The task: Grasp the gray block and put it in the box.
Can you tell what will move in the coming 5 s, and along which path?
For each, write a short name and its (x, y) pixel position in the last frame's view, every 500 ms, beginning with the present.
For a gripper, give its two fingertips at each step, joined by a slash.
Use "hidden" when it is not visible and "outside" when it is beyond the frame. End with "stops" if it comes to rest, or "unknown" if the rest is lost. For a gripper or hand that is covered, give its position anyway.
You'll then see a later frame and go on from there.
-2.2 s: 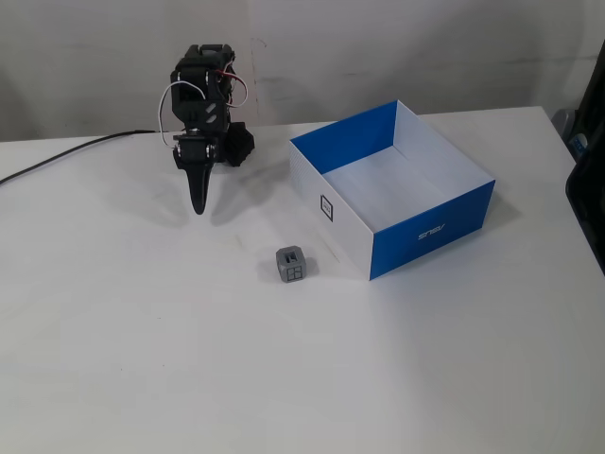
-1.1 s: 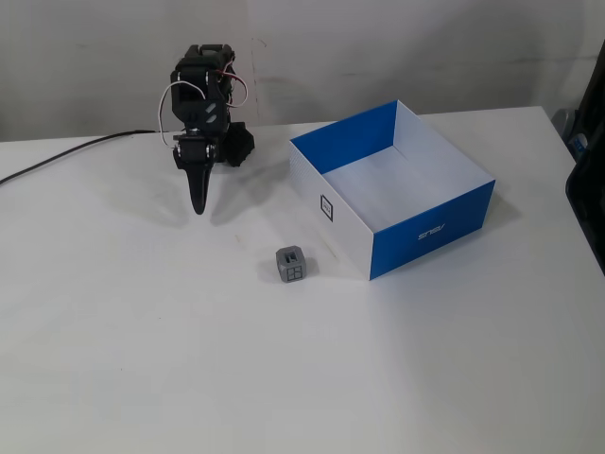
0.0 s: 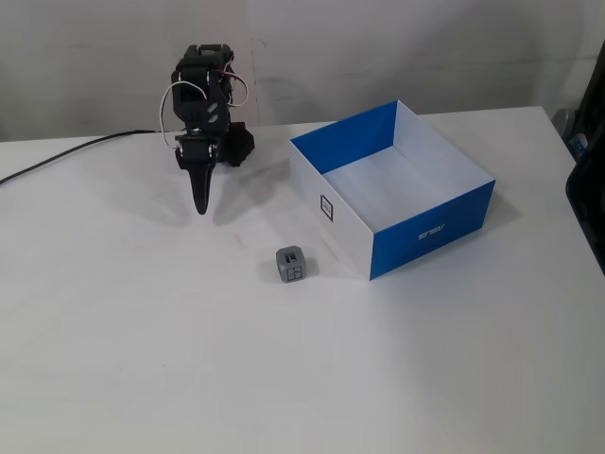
gray block: (291, 264) (291, 264) (291, 264) (291, 264) (291, 264) (291, 264) (291, 264) (291, 264) (290, 260) (289, 252) (305, 227)
black robot gripper: (201, 214)/(201, 211) (202, 209)/(202, 207) (209, 204)/(209, 201) (226, 212)/(226, 208) (246, 224)/(245, 220) (267, 239)/(264, 232) (282, 255)/(277, 241) (288, 268)/(282, 247) (290, 273)/(285, 252) (292, 267)/(287, 249) (310, 241)/(301, 226)

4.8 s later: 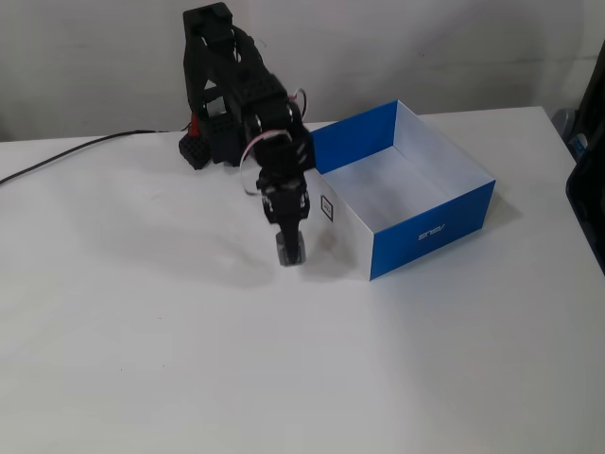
gray block: (290, 248) (330, 198) (372, 161) (390, 152) (371, 210) (363, 233) stops
black robot gripper: (293, 263)/(287, 246) (337, 210)/(323, 197) (384, 170)/(363, 162) (405, 150)/(382, 145) (389, 154)/(375, 151) (345, 172)/(340, 170) (251, 198)/(250, 194) (201, 206)/(201, 203) (200, 216)/(200, 213) (203, 220)/(203, 217) (207, 223)/(207, 219)

